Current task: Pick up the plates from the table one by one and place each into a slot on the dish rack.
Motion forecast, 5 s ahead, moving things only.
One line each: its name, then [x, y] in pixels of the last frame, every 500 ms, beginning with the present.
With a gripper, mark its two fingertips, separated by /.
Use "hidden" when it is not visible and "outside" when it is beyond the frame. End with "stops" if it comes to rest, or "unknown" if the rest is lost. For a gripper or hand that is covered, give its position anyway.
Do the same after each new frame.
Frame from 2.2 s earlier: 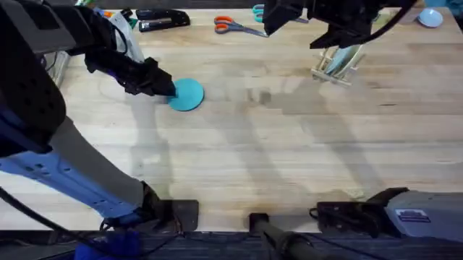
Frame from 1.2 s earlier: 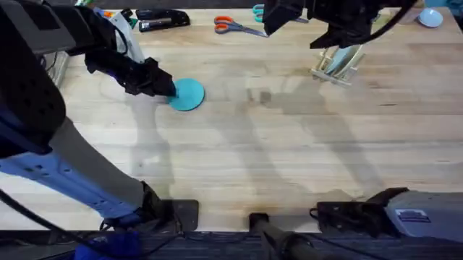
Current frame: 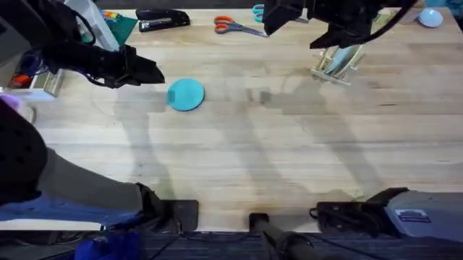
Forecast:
robot's left gripper: [161, 78]/[161, 78] [171, 89]/[171, 89] [171, 86]/[171, 86] [170, 84]/[170, 84] [171, 90]/[171, 90] stops
robot's right gripper: [273, 30]/[313, 43] [273, 30]/[312, 43] [273, 30]/[313, 43] [273, 30]/[313, 43] [273, 30]/[313, 43] [273, 30]/[313, 43] [270, 31]/[309, 45] [237, 45]/[273, 55] [219, 60]/[253, 66] [208, 68]/[239, 75] [194, 73]/[225, 79]

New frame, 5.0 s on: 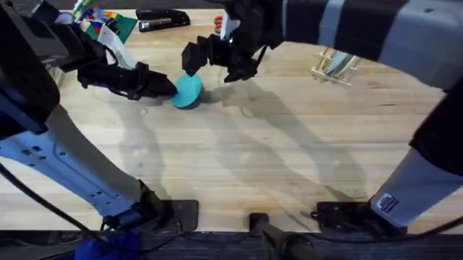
teal plate: [186, 90] [186, 90] [186, 90] [186, 90] [186, 90] [187, 90] [193, 86] [216, 75] [251, 58] [285, 41] [318, 39]
robot's left gripper: [174, 90]/[174, 90] [174, 90]/[174, 90] [174, 90]/[174, 90] [174, 90]/[174, 90] [174, 90]/[174, 90] [174, 91]/[174, 91] [159, 75]/[159, 75] [139, 45]/[139, 45] [137, 39]/[137, 39] [162, 47]/[162, 47] [183, 45]/[183, 45]
robot's right gripper: [194, 73]/[225, 79] [187, 75]/[218, 83] [182, 78]/[211, 87] [185, 80]/[208, 88] [196, 83]/[196, 83] [196, 84]/[196, 84] [200, 80]/[201, 80] [223, 67]/[223, 67] [248, 46]/[248, 46] [292, 30]/[293, 30] [341, 23]/[341, 23]

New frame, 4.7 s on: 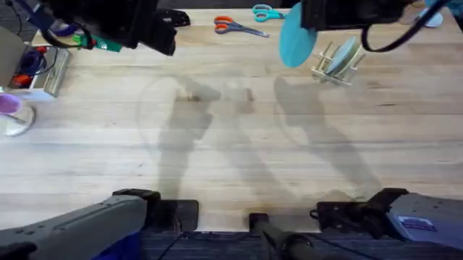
teal plate: [299, 34] [331, 43] [363, 52] [386, 53] [398, 54] [393, 52] [385, 49] [384, 45] [380, 48] [377, 48] [374, 48]
robot's left gripper: [170, 47]/[170, 47] [183, 45]/[186, 47] [165, 36]/[205, 54] stops
robot's right gripper: [313, 24]/[313, 24] [362, 32]/[362, 32] [389, 43]/[389, 43] [411, 43]/[411, 43] [424, 43]/[424, 43] [409, 45]/[409, 45] [404, 37]/[404, 37] [402, 34]/[402, 34] [399, 36]/[399, 36] [394, 36]/[394, 36] [391, 37]/[391, 37]

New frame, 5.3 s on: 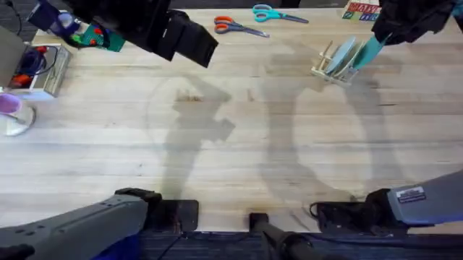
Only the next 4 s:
teal plate: [370, 50] [372, 48] [370, 50] [367, 54] [365, 55] [362, 58] [358, 63] stops
robot's right gripper: [387, 39]/[387, 39] [391, 37]/[391, 37] [383, 43]/[383, 43] [382, 44]/[382, 44] [382, 44]/[382, 44] [377, 48]/[377, 48] [373, 47]/[380, 49] [372, 56]/[382, 58] [396, 29]/[413, 35]

